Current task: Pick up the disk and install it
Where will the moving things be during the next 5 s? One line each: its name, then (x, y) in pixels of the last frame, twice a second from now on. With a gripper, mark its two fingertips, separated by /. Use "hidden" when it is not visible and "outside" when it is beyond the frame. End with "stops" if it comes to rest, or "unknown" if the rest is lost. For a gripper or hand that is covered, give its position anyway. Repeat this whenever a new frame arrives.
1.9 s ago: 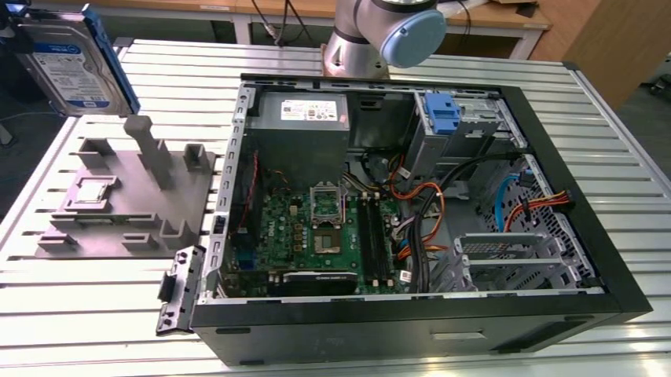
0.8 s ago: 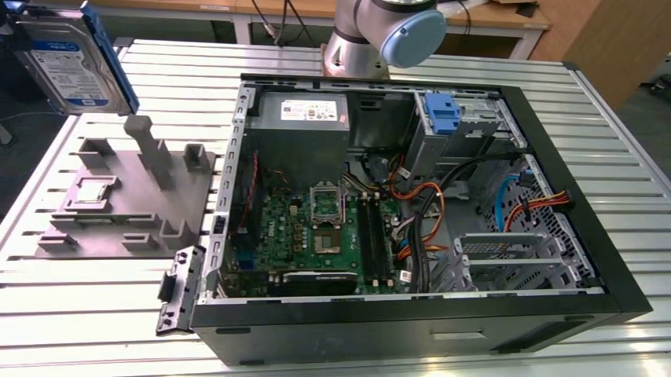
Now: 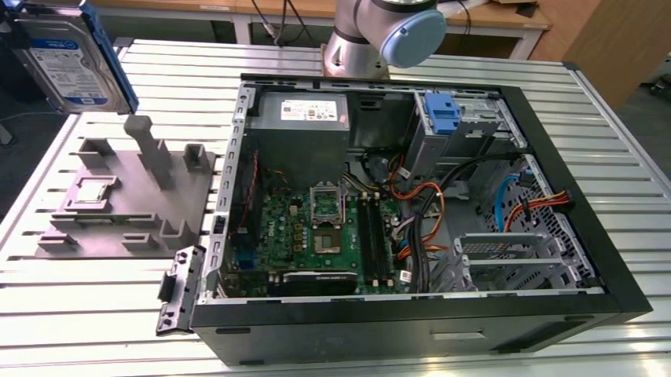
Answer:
hard disk in blue caddy: (73, 59) (72, 57) (71, 57) (70, 55) (69, 53) (68, 51) (67, 49) (66, 48) stops
gripper: (33, 35)/(22, 48) (32, 34)/(22, 47) (32, 33)/(21, 45) (31, 31)/(20, 44) (29, 29)/(18, 42) (28, 27)/(17, 40) (26, 24)/(15, 37) (25, 23)/(14, 36) stops

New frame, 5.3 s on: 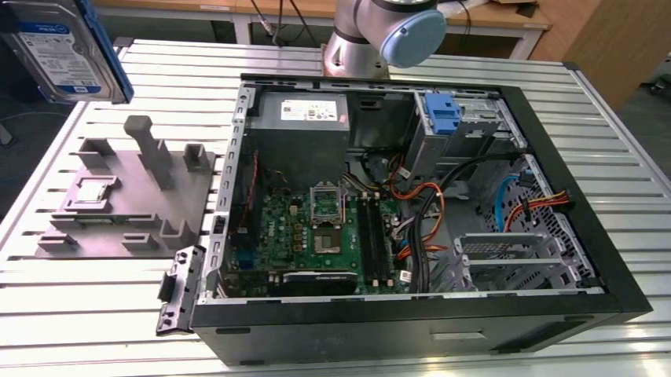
hard disk in blue caddy: (64, 44) (63, 43) (62, 41) (61, 40) (61, 40) (61, 38) (60, 38) (59, 37) stops
gripper: (23, 19)/(12, 32) (22, 17)/(10, 30) (21, 16)/(9, 29) (20, 15)/(8, 27) (20, 14)/(8, 26) (19, 12)/(7, 25) (18, 11)/(6, 24) (17, 10)/(5, 23) stops

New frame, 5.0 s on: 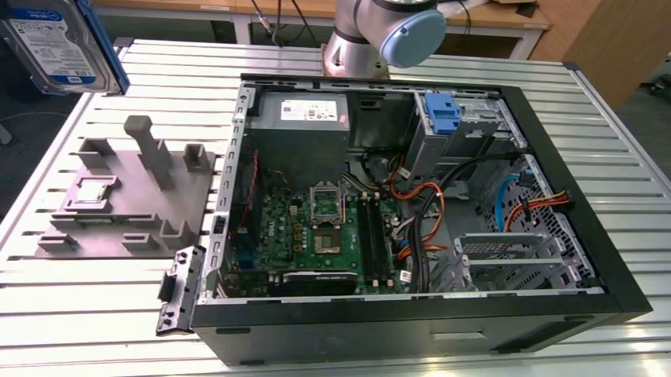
hard disk in blue caddy: (57, 32) (56, 31) (56, 31) (51, 24) (51, 23) (51, 22) (49, 21) (48, 18) (46, 15) (44, 12) (42, 9)
gripper: (14, 6)/(2, 18) (14, 4)/(1, 17) (13, 4)/(1, 16) outside outside outside outside outside outside outside outside

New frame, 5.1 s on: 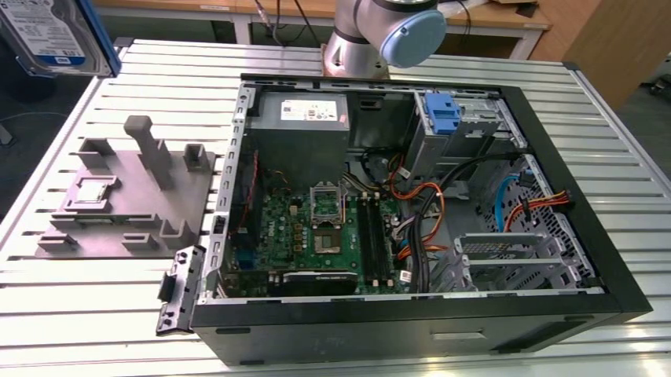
hard disk in blue caddy: (42, 8) (41, 7) (40, 5) (38, 3) (37, 2) (35, 1) (33, 1) stops

